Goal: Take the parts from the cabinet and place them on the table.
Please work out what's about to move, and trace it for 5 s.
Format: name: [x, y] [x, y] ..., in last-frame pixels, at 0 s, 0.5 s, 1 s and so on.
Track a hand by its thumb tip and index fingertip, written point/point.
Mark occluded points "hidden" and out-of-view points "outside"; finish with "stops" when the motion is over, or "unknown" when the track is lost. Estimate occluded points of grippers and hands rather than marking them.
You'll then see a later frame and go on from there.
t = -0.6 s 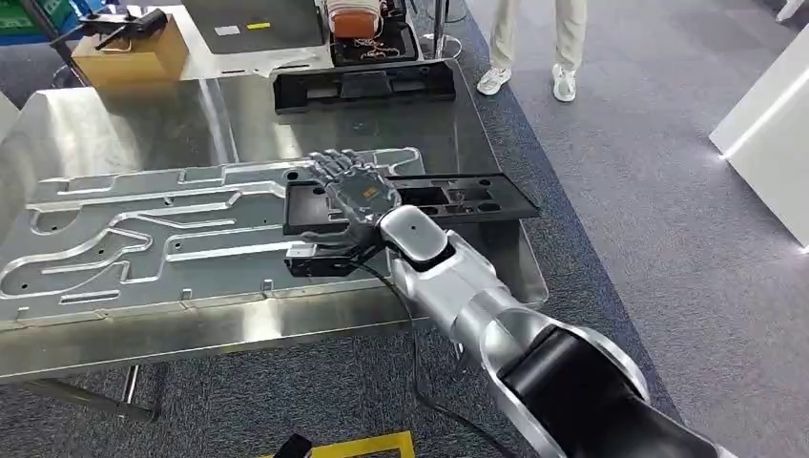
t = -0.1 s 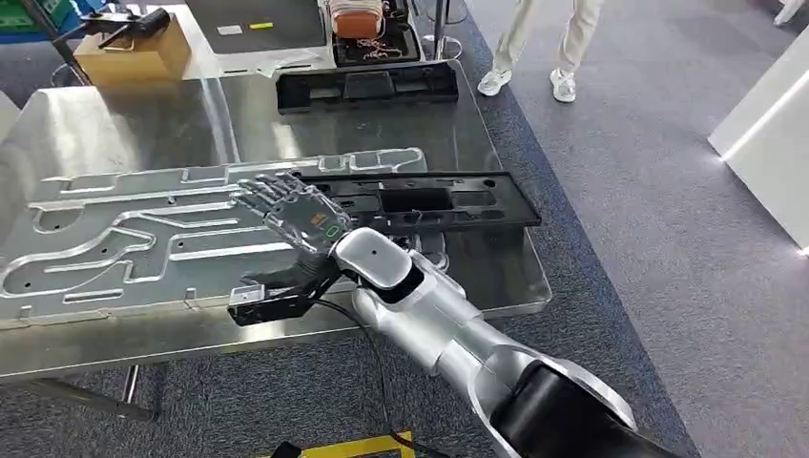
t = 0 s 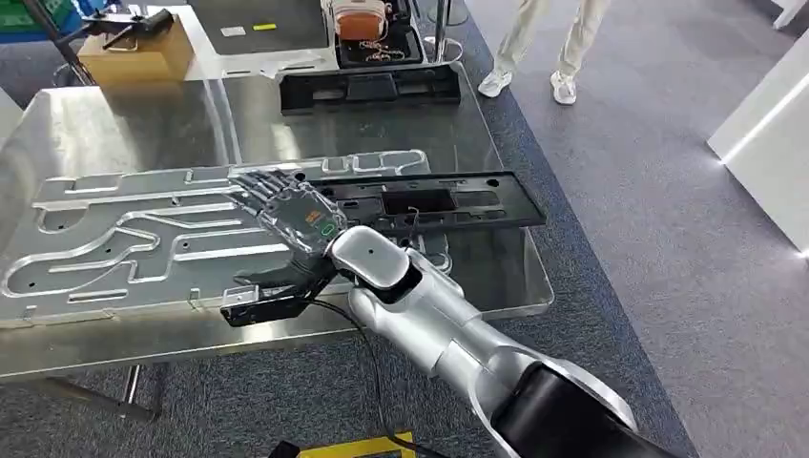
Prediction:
black plastic panel: [415, 202] [417, 190] [427, 176] [421, 148] [442, 118] [442, 93] [441, 72] [436, 61] [430, 57] [447, 53] [518, 61]
five-fingered robot hand: [234, 278]/[225, 195] [236, 296]/[224, 215] [236, 311]/[221, 229] [241, 314]/[226, 234] [284, 348]/[264, 277] [318, 376]/[304, 314] [334, 390]/[333, 332] [340, 377]/[343, 322] [343, 355]/[348, 303] [344, 362]/[355, 309] [341, 370]/[350, 315]

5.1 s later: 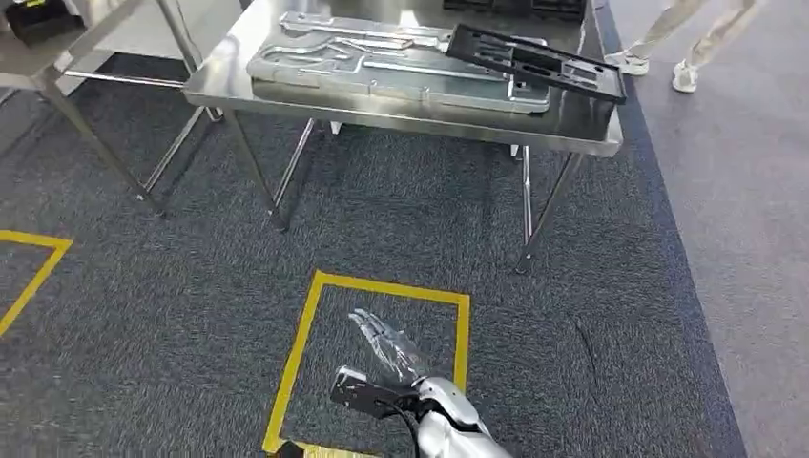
black plastic panel: [535, 63] [616, 89] [696, 114] [777, 139] hidden hidden hidden hidden hidden hidden hidden
five-fingered robot hand: [340, 372]/[349, 316] [339, 382]/[346, 325] [338, 392]/[344, 334] [338, 402]/[341, 343] [332, 406]/[335, 345] [336, 410]/[336, 348] [336, 412]/[336, 349] stops

